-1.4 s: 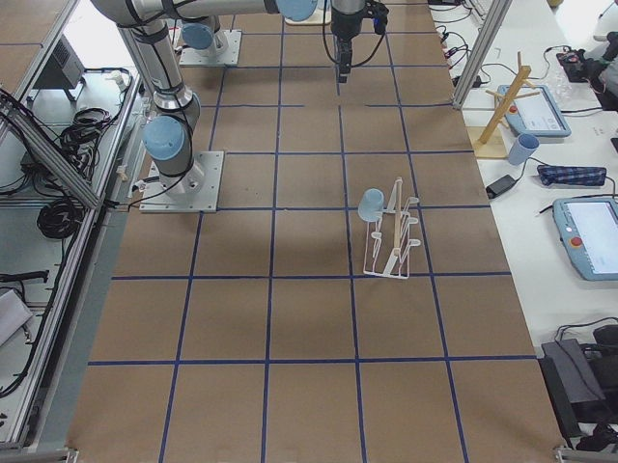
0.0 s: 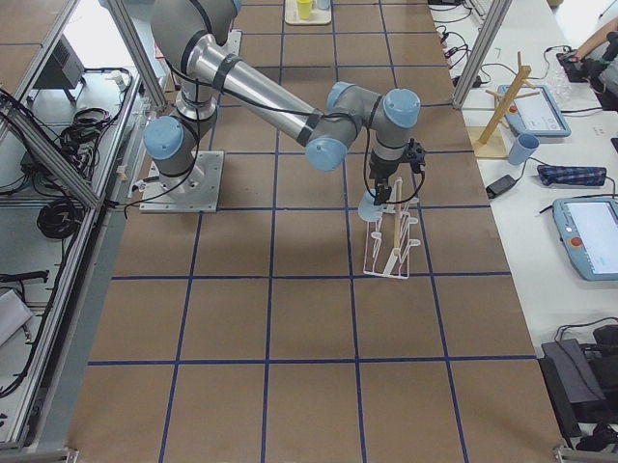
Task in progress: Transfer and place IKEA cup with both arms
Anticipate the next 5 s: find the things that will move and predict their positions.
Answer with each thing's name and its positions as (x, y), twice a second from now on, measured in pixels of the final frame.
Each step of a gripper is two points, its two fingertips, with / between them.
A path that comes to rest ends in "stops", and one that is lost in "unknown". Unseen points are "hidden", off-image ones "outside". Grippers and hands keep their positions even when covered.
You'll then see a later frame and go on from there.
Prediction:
light blue cup: (371, 205) (371, 205) (371, 203) (371, 202) (372, 197) (372, 187) (365, 156) (363, 112) hidden hidden hidden
robot's right gripper: (374, 178)/(379, 203) (371, 184)/(375, 209) (371, 187)/(375, 210) (371, 190)/(374, 210) (373, 191)/(376, 209) (372, 178)/(376, 196) (364, 146)/(367, 165) (361, 88)/(364, 111) (358, 37)/(362, 61) (356, 2)/(360, 26) outside/(352, 6)

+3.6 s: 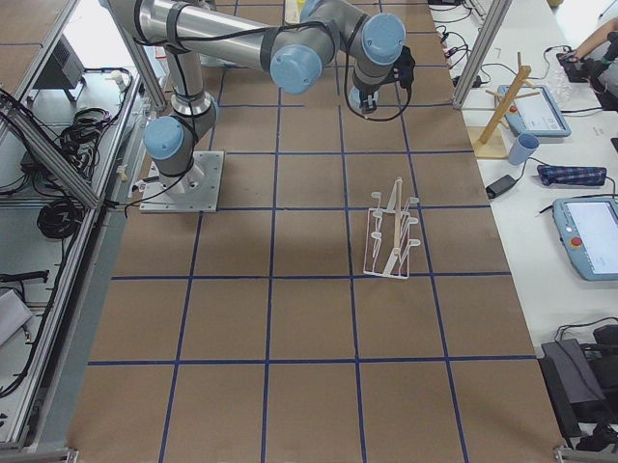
light blue cup: (362, 98) hidden hidden hidden hidden (359, 2) (359, 0) hidden hidden hidden hidden
robot's right gripper: (359, 73)/(363, 96) (358, 25)/(361, 50) outside/(358, 19) outside/(349, 3) outside outside outside outside outside outside outside

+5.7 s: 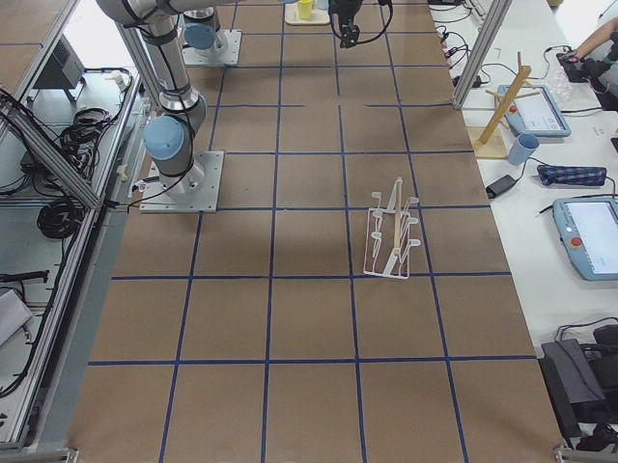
robot's left gripper: outside outside outside outside outside (326, 2)/(326, 3) (323, 8)/(323, 8) (322, 7)/(321, 11) outside/(323, 1) outside outside
robot's right gripper: (331, 7)/(343, 37) (342, 56)/(346, 81) (344, 64)/(343, 84) stops

